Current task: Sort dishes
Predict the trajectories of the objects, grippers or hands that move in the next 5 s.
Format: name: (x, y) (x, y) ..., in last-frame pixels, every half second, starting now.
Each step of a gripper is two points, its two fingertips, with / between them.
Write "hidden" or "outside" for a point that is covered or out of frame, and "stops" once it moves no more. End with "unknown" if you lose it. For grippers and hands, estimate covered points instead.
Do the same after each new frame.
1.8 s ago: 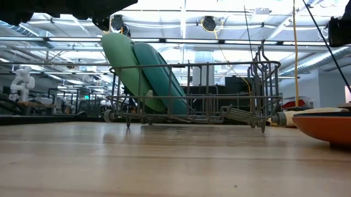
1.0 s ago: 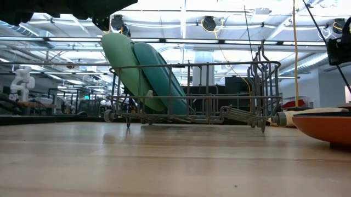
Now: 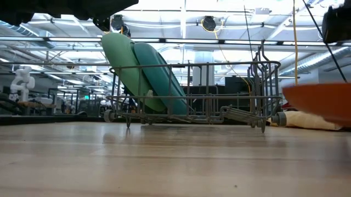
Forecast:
black plate: hidden (336, 80) (322, 42) (287, 9) (226, 6) (204, 16) (204, 35) (206, 41) (207, 37) (208, 34) (209, 31)
orange plate: (348, 103) (341, 106) (339, 112) (335, 118) (335, 124) (335, 128) (335, 127) (335, 129) stops
robot's left gripper: outside outside outside outside outside outside outside outside outside (175, 1)/(184, 1) (180, 13)/(187, 13)
robot's right gripper: outside outside (329, 67)/(329, 67) (260, 26)/(259, 26) (222, 14)/(222, 14) (230, 2)/(230, 2) (229, 18)/(229, 17) (228, 18)/(228, 18) (233, 12)/(233, 12) (234, 8)/(235, 8) (230, 9)/(231, 9)

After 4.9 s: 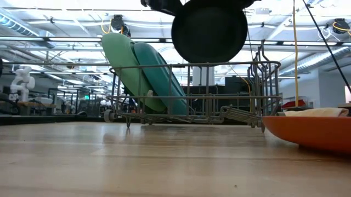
black plate: (210, 31) (207, 34) (205, 38) (203, 42) (201, 65) (207, 54) (208, 45) (202, 37) (198, 53) (195, 73) (196, 78)
robot's left gripper: (179, 12)/(187, 13) (182, 17)/(182, 17) (184, 16)/(184, 16) (200, 8)/(200, 8) (210, 25)/(210, 25) (210, 21)/(210, 21) (201, 1)/(201, 1) (192, 11)/(192, 11) (198, 34)/(198, 34) (198, 49)/(198, 49) (202, 48)/(202, 48)
robot's right gripper: (232, 9)/(232, 9) (228, 9)/(228, 9) (212, 2)/outside outside outside outside outside outside outside outside outside

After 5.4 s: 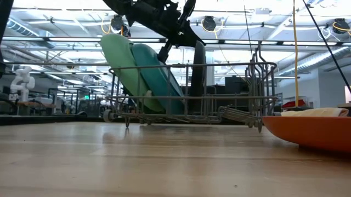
black plate: (198, 78) (197, 81) (196, 82) (194, 83) (191, 83) (185, 84) (179, 86) (174, 87) stops
wire dish rack: (192, 94) (192, 94) (191, 94) (189, 94) (186, 94) stops
robot's left gripper: (204, 45)/(204, 45) (203, 46)/(201, 50) (201, 48)/(198, 53) (199, 49)/(196, 54) (191, 47)/(188, 52) (186, 17)/(184, 22) outside outside outside outside outside
robot's right gripper: outside outside (214, 16)/(218, 17) (207, 51)/(211, 50) (201, 61)/(205, 59) (193, 61)/(198, 59) (176, 58)/(179, 58) (186, 7)/(187, 10) outside outside outside

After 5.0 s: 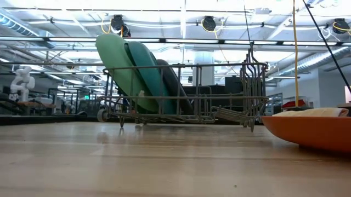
orange plate: (335, 132) (337, 105) (340, 78) (328, 50) (311, 41) (293, 36) (275, 33) (257, 16) (225, 2) hidden (198, 31)
robot's left gripper: outside outside outside outside (214, 2)/outside (211, 13)/(202, 11) (209, 18)/(198, 15) (190, 0)/(189, 0) outside outside outside

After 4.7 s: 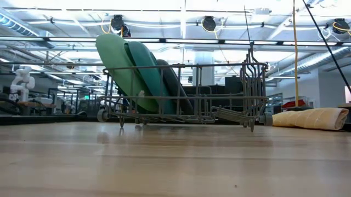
orange plate: hidden (198, 31) (202, 58) (202, 71) (201, 74) (202, 75) (202, 76) (201, 76) (199, 78) (196, 81) (192, 84)
robot's left gripper: outside outside (206, 33)/(206, 33) (205, 41)/(205, 41) (207, 42)/(207, 42) (209, 40)/(209, 40) (208, 44)/(208, 43) (204, 50)/(210, 42) (199, 47)/(211, 31) (196, 42)/(209, 26) (183, 44)/(196, 36)

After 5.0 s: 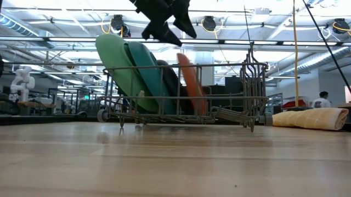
robot's left gripper: (183, 44)/(196, 36) (181, 13)/(193, 9) outside outside (111, 24)/(111, 24) (102, 37)/(102, 37) (99, 40)/(99, 40) (90, 44)/(90, 44) (92, 48)/(92, 48) stops
robot's right gripper: outside outside outside outside (283, 24)/(283, 24) (283, 36)/(283, 36) (281, 49)/(281, 49) (282, 45)/(282, 45) (279, 45)/(279, 45) stops

